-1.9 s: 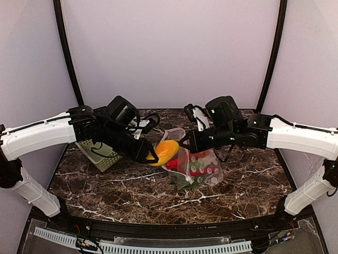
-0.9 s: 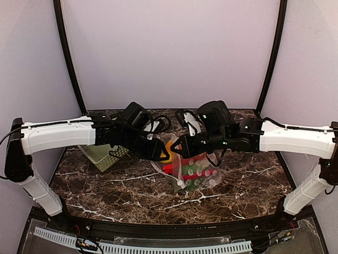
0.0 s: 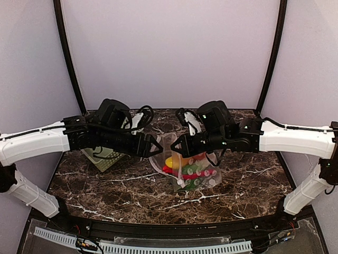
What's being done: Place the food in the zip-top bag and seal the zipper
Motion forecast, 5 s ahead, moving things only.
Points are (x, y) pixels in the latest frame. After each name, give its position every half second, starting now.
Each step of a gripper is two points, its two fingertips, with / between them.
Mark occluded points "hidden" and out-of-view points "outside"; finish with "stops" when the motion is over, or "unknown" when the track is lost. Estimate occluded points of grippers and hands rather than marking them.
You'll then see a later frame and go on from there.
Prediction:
yellow toy mango: (177, 161) (178, 159) (178, 159) (173, 154) (167, 149) (161, 143) (160, 144) (159, 144) (159, 144) (158, 144) (155, 147)
clear zip-top bag: (186, 165) (186, 165) (186, 165) (178, 157) (169, 150) (161, 143) (160, 144) (159, 144) (159, 144) (158, 144) (157, 148)
red-orange toy carrot: (180, 165) (180, 165) (180, 165) (170, 159) (161, 153) (151, 147) (150, 147) (149, 148) (149, 148) (149, 148) (147, 155)
green toy bok choy: (193, 174) (193, 174) (193, 174) (182, 171) (171, 167) (160, 164) stops
red toy chili pepper: (199, 174) (199, 174) (199, 174) (189, 167) (178, 160) (167, 154) stops
left gripper: (162, 151)/(161, 147) (154, 163)/(153, 161) (157, 161)/(157, 159) (155, 150)/(155, 148) (154, 140)/(153, 138) (152, 129)/(152, 127) (151, 129)/(151, 127) (151, 131)/(151, 129) (151, 130)/(151, 128) (150, 131)/(150, 128) (145, 127)/(145, 124)
right gripper: (171, 146)/(171, 148) (171, 146)/(171, 148) (171, 146)/(171, 148) (177, 148)/(177, 151) (184, 151)/(184, 153) (191, 153)/(191, 155) (183, 154)/(184, 158) (180, 155)/(181, 159) (180, 156)/(181, 159) (180, 156)/(181, 158) (177, 147)/(177, 149)

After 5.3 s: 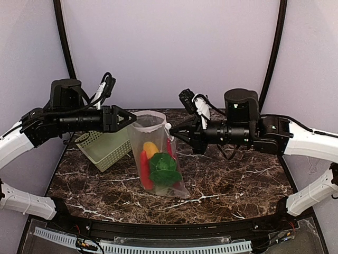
yellow toy mango: (151, 153) (149, 156) (150, 157) (150, 157) (151, 158) (151, 158) (150, 158) (149, 158) (148, 158) (148, 159) (146, 161)
clear zip-top bag: (156, 155) (155, 158) (156, 161) (158, 164) (158, 166) (158, 167) (158, 168) (157, 168) (157, 168) (157, 167) (158, 165)
red-orange toy carrot: (145, 170) (143, 175) (144, 176) (145, 176) (145, 177) (146, 178) (145, 178) (144, 178) (144, 178) (144, 178) (147, 181)
green toy bok choy: (164, 169) (162, 174) (163, 175) (165, 175) (165, 176) (166, 177) (165, 177) (164, 176) (164, 176) (165, 176) (168, 176)
red toy chili pepper: (170, 150) (168, 158) (170, 157) (172, 157) (173, 158) (173, 159) (173, 160) (171, 159) (170, 158) (171, 157) (173, 156)
left gripper: (136, 119)/(136, 117) (146, 120)/(143, 107) (164, 130)/(163, 119) (173, 137)/(174, 129) (174, 139)/(175, 131) (175, 142)/(176, 135) (176, 143)/(176, 136) (176, 144)/(176, 139) (176, 144)/(176, 141) (175, 142)/(175, 139) (171, 138)/(171, 136)
right gripper: (170, 130)/(170, 132) (167, 139)/(167, 142) (170, 140)/(171, 143) (174, 141)/(174, 144) (174, 143)/(175, 145) (176, 145)/(176, 148) (177, 147)/(177, 150) (177, 148)/(177, 151) (177, 148)/(177, 150) (179, 144)/(179, 146) (184, 138)/(185, 141)

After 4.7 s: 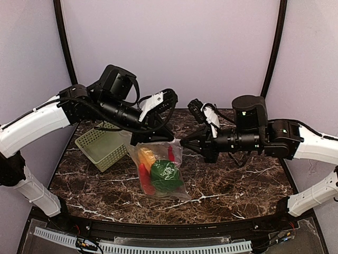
yellow toy mango: (147, 159) (146, 163) (146, 165) (148, 164) (151, 162) (153, 160) (156, 158) (158, 157) (159, 156) (165, 153) (174, 150)
clear zip-top bag: (158, 166) (159, 164) (162, 161) (166, 159) (169, 158) (171, 157) (173, 157) (174, 156) (175, 156) (177, 158) (182, 162)
red-orange toy carrot: (145, 179) (151, 181) (157, 182) (160, 179) (163, 177) (164, 175) (166, 173) (167, 172) (167, 170) (172, 162) (182, 155)
green toy bok choy: (165, 176) (170, 175) (175, 173) (178, 171) (181, 169) (182, 169) (184, 169) (184, 169) (184, 168) (185, 166) (187, 166)
red toy chili pepper: (172, 157) (176, 154) (182, 150) (186, 146) (189, 144) (191, 143) (195, 142) (197, 141) (197, 141) (193, 153) (189, 178)
small toy orange: hidden hidden (147, 181) (148, 180) (149, 179) (150, 177) (152, 176) (153, 174) (153, 173) hidden hidden
small bumpy green toy vegetable: hidden hidden (149, 192) (149, 192) (150, 191) (151, 190) (151, 188) (151, 187) (151, 187) (156, 179) (163, 166)
left gripper: (174, 140)/(174, 137) (168, 136)/(168, 134) (164, 133)/(164, 131) (158, 131)/(158, 129) (153, 130)/(153, 128) (149, 129)/(149, 127) (144, 129)/(144, 126) (140, 128)/(140, 126) (139, 128)/(139, 126) (145, 127)/(146, 125) (148, 127)/(150, 124)
right gripper: (180, 141)/(181, 143) (188, 136)/(189, 138) (196, 131)/(197, 133) (201, 128)/(201, 130) (204, 126)/(205, 129) (206, 126)/(207, 128) (210, 125)/(210, 127) (212, 125)/(212, 127) (211, 126)/(212, 128) (209, 129)/(210, 132) (208, 130)/(209, 133)

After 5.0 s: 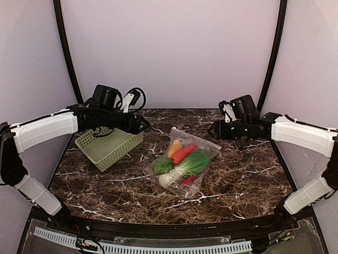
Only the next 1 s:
left gripper: (148, 127)/(151, 124) (119, 121)/(121, 118) (93, 126)/(93, 121)
right gripper: (208, 130)/(209, 133) (224, 128)/(225, 131) (245, 128)/(246, 132)

